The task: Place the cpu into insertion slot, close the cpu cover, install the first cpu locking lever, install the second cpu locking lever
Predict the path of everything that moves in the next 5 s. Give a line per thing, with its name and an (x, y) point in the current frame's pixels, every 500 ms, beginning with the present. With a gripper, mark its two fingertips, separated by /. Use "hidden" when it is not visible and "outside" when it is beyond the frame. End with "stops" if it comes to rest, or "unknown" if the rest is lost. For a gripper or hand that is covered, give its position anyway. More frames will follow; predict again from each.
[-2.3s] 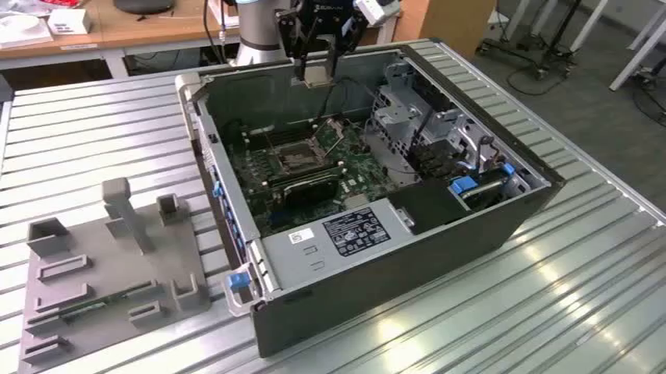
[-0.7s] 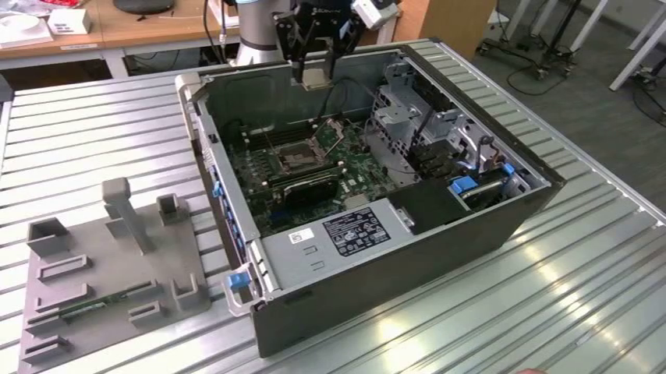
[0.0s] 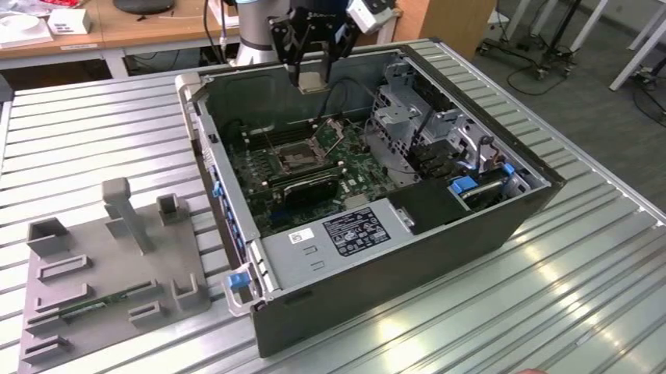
silver cpu chip: (311, 83) (309, 86) (308, 88) (308, 89) (308, 90) (307, 93) (307, 96) stops
gripper: (323, 83)/(297, 87) (320, 87)/(294, 91) (319, 89)/(293, 93) (319, 89)/(293, 93) (319, 89)/(293, 94) (318, 93)/(293, 97) (318, 96)/(293, 100) stops

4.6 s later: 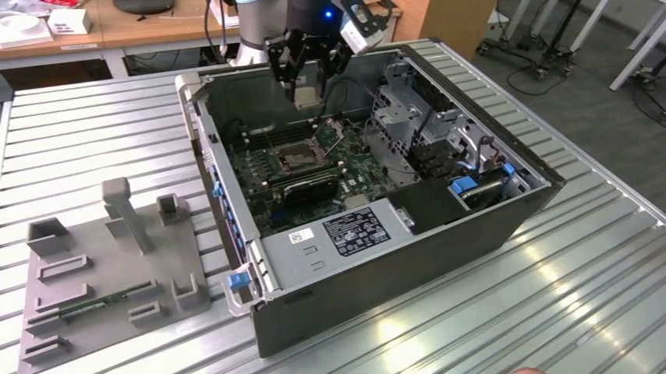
gripper: (318, 97)/(293, 102) (317, 101)/(292, 106) (315, 104)/(291, 108) (315, 105)/(290, 109) (315, 105)/(290, 109) (315, 105)/(290, 109) (316, 106)/(291, 109) (317, 108)/(291, 109) stops

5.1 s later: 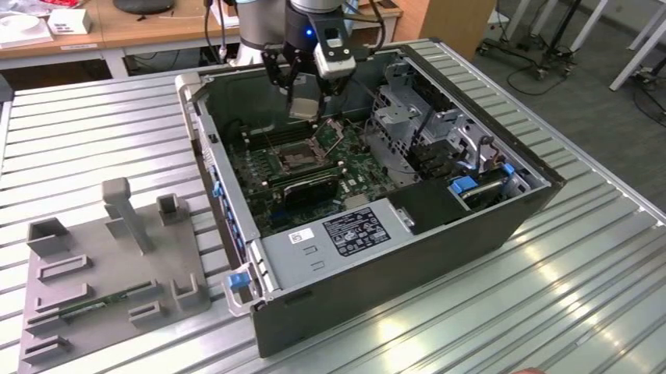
gripper: (320, 112)/(294, 109) (320, 114)/(295, 109) (321, 115)/(296, 109) (321, 117)/(297, 109) (322, 118)/(299, 109) (322, 120)/(300, 110) (322, 121)/(301, 110) (322, 123)/(303, 110) stops

